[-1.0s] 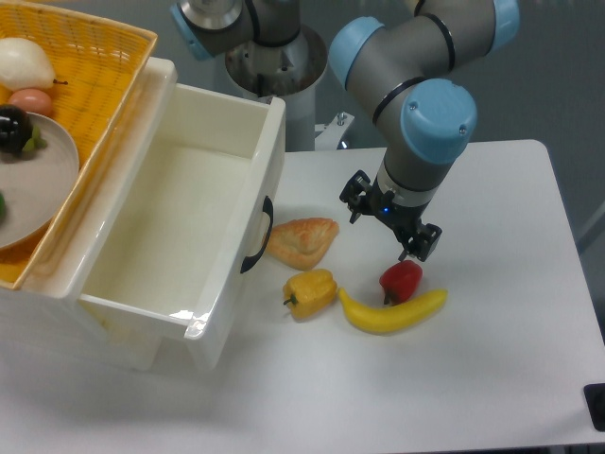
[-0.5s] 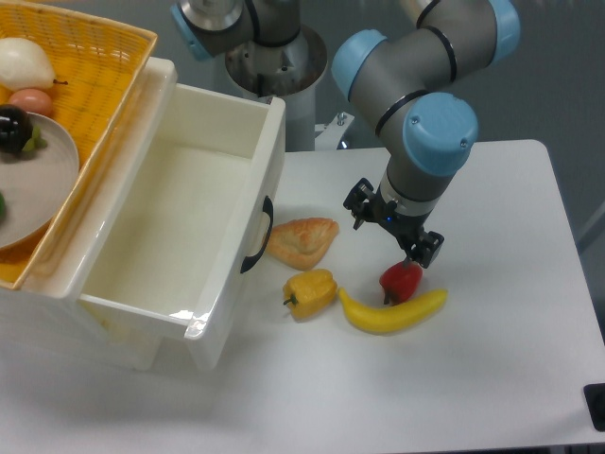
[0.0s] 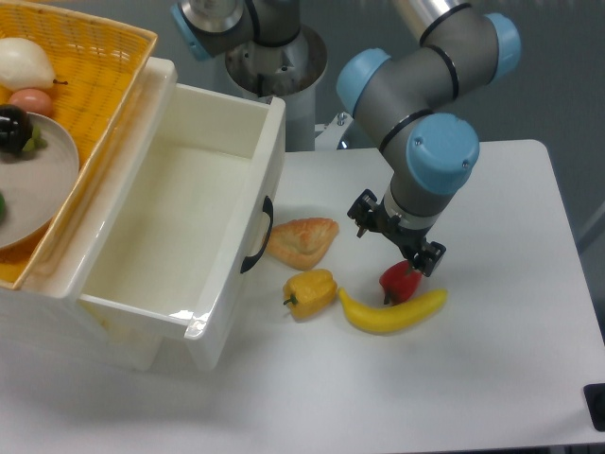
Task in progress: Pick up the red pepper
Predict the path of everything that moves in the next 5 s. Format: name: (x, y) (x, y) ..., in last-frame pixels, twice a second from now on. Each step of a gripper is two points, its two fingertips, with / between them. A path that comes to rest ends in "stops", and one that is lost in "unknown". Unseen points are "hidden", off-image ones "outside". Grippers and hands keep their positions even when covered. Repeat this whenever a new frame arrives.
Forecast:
red pepper: (401, 281) (401, 281) (401, 281) (401, 281) (401, 281) (401, 281) (401, 281) (400, 282) (402, 282) (402, 271) (383, 251)
gripper: (408, 268)/(365, 234) (411, 274)/(369, 242) (418, 282)/(378, 250) (420, 289)/(381, 258) (420, 292)/(382, 260) (418, 293)/(381, 262) (415, 292)/(379, 263) (415, 291)/(386, 267) (418, 289)/(393, 267) (418, 280)/(398, 260) (401, 256)/(382, 233)

